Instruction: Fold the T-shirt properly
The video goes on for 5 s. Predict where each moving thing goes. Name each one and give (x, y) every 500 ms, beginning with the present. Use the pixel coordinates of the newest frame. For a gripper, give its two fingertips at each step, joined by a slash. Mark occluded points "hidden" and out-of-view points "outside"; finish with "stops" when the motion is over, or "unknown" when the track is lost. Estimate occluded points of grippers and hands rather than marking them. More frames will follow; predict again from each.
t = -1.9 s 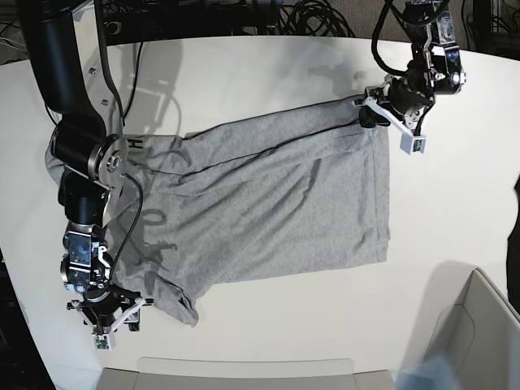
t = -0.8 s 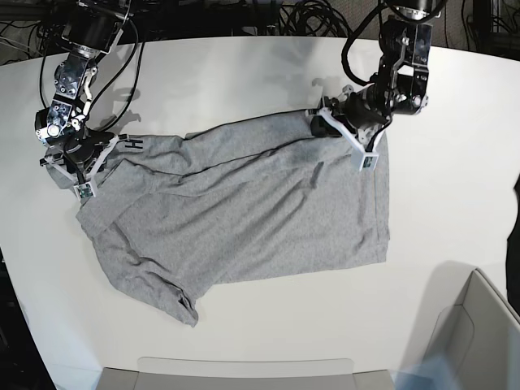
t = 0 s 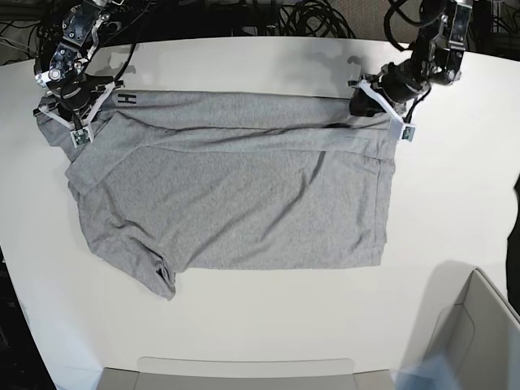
grey T-shirt: (230, 184) (229, 158) (230, 145) (230, 145) (237, 152) (241, 155) (251, 164) (264, 169) (265, 169) (262, 170) (258, 170)
robot's left gripper: (360, 77)/(353, 76) (376, 40)/(369, 39) (402, 57)/(394, 55) (367, 151)/(359, 151) (387, 175)/(379, 175) (394, 186)/(386, 186) (398, 179)/(390, 180) (374, 193)/(366, 192) (372, 179)/(363, 178) (371, 169)/(362, 168) (370, 167)/(362, 166)
robot's right gripper: (87, 117)/(83, 118) (85, 100)/(81, 101) (76, 105)/(72, 106) (66, 122)/(61, 122) (42, 149)/(37, 150) (62, 220)/(46, 223) (84, 245)/(70, 250) (142, 272)/(129, 280) (174, 268)/(158, 276) (164, 250)/(147, 256) (139, 226)/(123, 231)

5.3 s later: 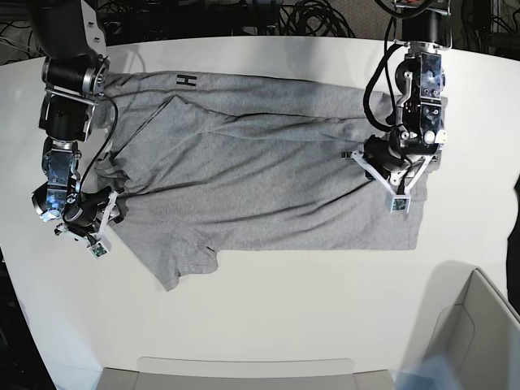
grey T-shirt: (254, 170) (254, 170) (254, 170) (254, 170) (254, 170) (254, 170) (253, 172) (252, 174) (256, 176) (265, 173) (266, 165)
robot's left gripper: (370, 167)/(362, 166) (370, 167)/(361, 166) (370, 163)/(361, 162) (371, 163)/(362, 161) (423, 211)/(399, 211) (412, 227)/(389, 225) (400, 230)/(388, 228) (401, 231)/(399, 231) (408, 230)/(406, 230) (422, 235)/(421, 235) (418, 217)/(417, 217)
robot's right gripper: (116, 215)/(100, 222) (157, 272)/(139, 277) (132, 254)/(116, 254) (145, 253)/(136, 253) (135, 252)/(134, 252) (137, 252)/(136, 252) (137, 254)/(136, 254) (134, 274)/(133, 274) (134, 281)/(133, 281) (140, 291)/(139, 292) (127, 269)/(126, 269)

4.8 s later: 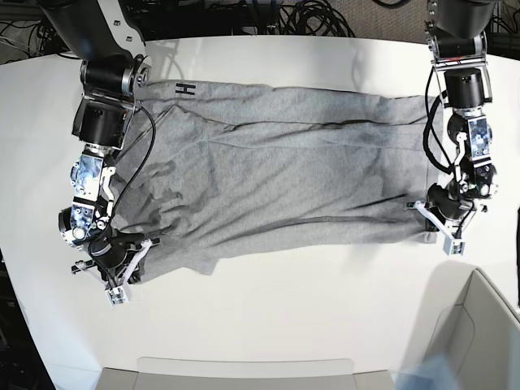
grey T-shirt: (266, 169) (266, 159) (264, 152) (261, 144) (258, 140) (258, 138) (257, 134) stops
robot's left gripper: (420, 222)/(419, 222) (427, 208)/(425, 207) (435, 191)/(433, 191) (436, 169)/(435, 168) (434, 151)/(432, 150) (439, 156)/(438, 155) (435, 130)/(433, 130) (440, 117)/(431, 114) (447, 127)/(430, 121) (460, 129)/(439, 117) (479, 110)/(450, 108)
robot's right gripper: (130, 279)/(129, 279) (127, 257)/(126, 258) (117, 242)/(116, 243) (102, 219)/(101, 219) (85, 197)/(84, 197) (78, 189)/(77, 190) (84, 158)/(83, 159) (92, 145)/(77, 152) (92, 145)/(76, 153) (100, 146)/(84, 153) (100, 145)/(84, 153)

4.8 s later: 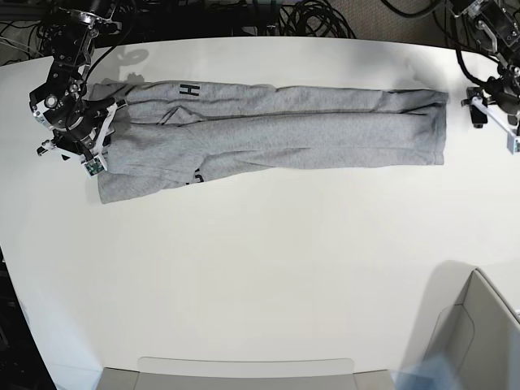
grey T-shirt: (259, 132) (259, 132) (259, 132) (259, 132) (259, 132) (259, 132) (259, 132) (259, 132) (259, 132) (261, 134) (289, 136)
robot's left gripper: (499, 119)/(469, 115) (470, 116)/(442, 116) (467, 113)/(440, 113) (493, 150)/(463, 147) (434, 155)/(410, 154) (459, 143)/(436, 144) (436, 121)/(413, 121) (448, 124)/(427, 124) (436, 127)/(414, 126) (416, 131)/(413, 130) (455, 137)/(452, 136)
robot's right gripper: (100, 145)/(84, 152) (100, 143)/(84, 150) (100, 142)/(85, 149) (113, 143)/(98, 151) (113, 144)/(98, 153) (113, 144)/(97, 153) (121, 143)/(106, 152) stops

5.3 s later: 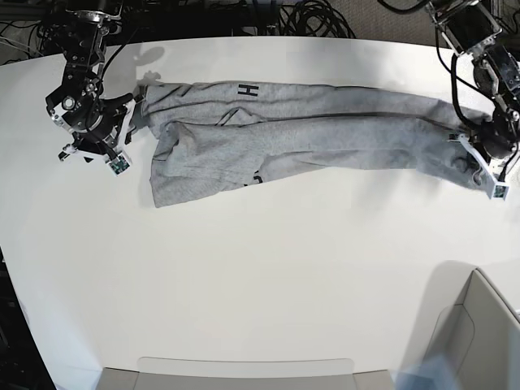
grey T-shirt: (309, 136) (277, 137) (269, 137) (262, 137) stops
robot's left gripper: (472, 148)/(468, 148) (405, 163)/(401, 160) (320, 141)/(316, 139) (302, 141)/(297, 140) (295, 137)/(276, 130) (328, 152)/(309, 149) (292, 128)/(275, 122) (260, 142)/(244, 135) (273, 130)/(257, 123) stops
robot's right gripper: (121, 143)/(106, 152) (125, 146)/(110, 155) (124, 146)/(109, 155) (124, 146)/(109, 155) (124, 146)/(109, 155) (124, 146)/(109, 155) (124, 155)/(108, 164) (115, 174)/(99, 180) (128, 155)/(113, 158) (125, 146)/(111, 147) (175, 152)/(163, 153)

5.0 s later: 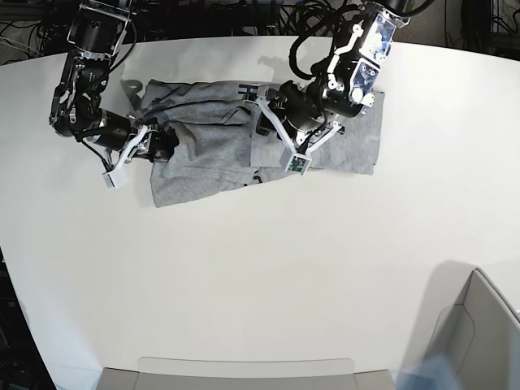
grey T-shirt: (258, 136) (262, 134) (186, 158) (190, 170) (221, 177) (238, 175) (241, 173) (244, 170) (244, 168) stops
robot's left gripper: (273, 128)/(256, 120) (273, 123)/(257, 116) (287, 135)/(270, 128) (335, 115)/(318, 111) (355, 103)/(338, 100) (359, 97)/(342, 94) (361, 93)/(345, 90) (362, 98)/(346, 96) stops
robot's right gripper: (175, 152)/(163, 153) (194, 144)/(192, 144) (113, 185)/(110, 185) (143, 203)/(140, 204) (222, 207)/(220, 210) (259, 169)/(258, 171) (297, 149)/(285, 170) (235, 189)/(218, 202) (233, 176)/(216, 189) (217, 135)/(216, 135) (210, 159)/(206, 163)

